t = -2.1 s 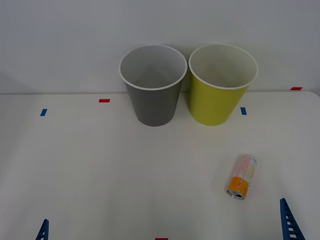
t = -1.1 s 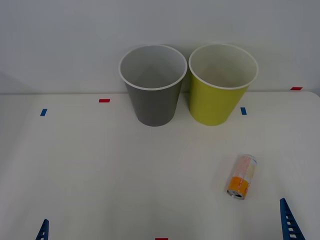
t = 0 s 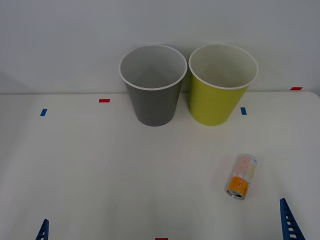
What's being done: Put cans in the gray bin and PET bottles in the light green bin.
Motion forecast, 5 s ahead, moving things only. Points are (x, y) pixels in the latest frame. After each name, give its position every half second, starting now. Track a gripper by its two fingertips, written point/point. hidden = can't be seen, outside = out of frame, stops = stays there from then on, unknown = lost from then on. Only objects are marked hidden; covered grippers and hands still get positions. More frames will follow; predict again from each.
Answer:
robot's right gripper: (286, 201)/outside (284, 203)/outside (284, 205)/outside (274, 199)/(316, 199) (264, 178)/(299, 183) (259, 169)/(289, 182) (257, 167)/(287, 184) (250, 164)/(282, 182) (240, 161)/(271, 174) (231, 158)/(261, 170) (228, 162)/(257, 175)

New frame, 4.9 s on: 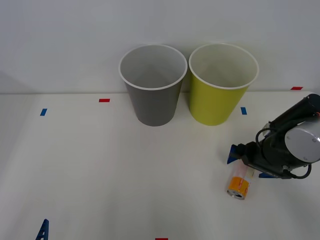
orange and white can: (242, 177) (242, 177) (242, 177) (242, 178) (249, 173) (257, 167) (263, 152) (246, 111) (213, 64) (178, 25) (166, 12)
robot's right gripper: (228, 162)/(258, 175) (226, 163)/(255, 176) (231, 165)/(250, 173) (239, 168)/(240, 169) (242, 165)/(243, 165) (247, 156)/(248, 156) (252, 135)/(253, 134) (240, 92)/(241, 91) (196, 37)/(197, 37) (167, 3)/(168, 3) outside

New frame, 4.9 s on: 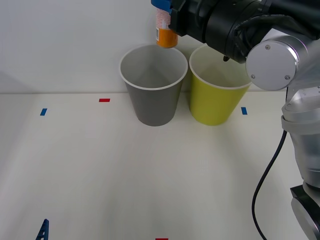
orange and white can: (166, 12) (160, 14) (157, 26) (162, 86) hidden hidden hidden hidden hidden hidden hidden
robot's right gripper: outside outside outside outside outside (185, 6)/outside (214, 42)/(252, 31) (231, 88)/(266, 80) (238, 115)/(273, 114) (245, 134)/(284, 127) (265, 173)/(308, 167)

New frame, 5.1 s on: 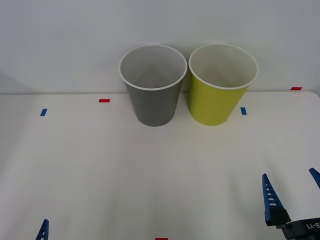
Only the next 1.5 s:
robot's right gripper: (268, 177)/(311, 172) (280, 196)/outside (280, 199)/outside (280, 199)/outside

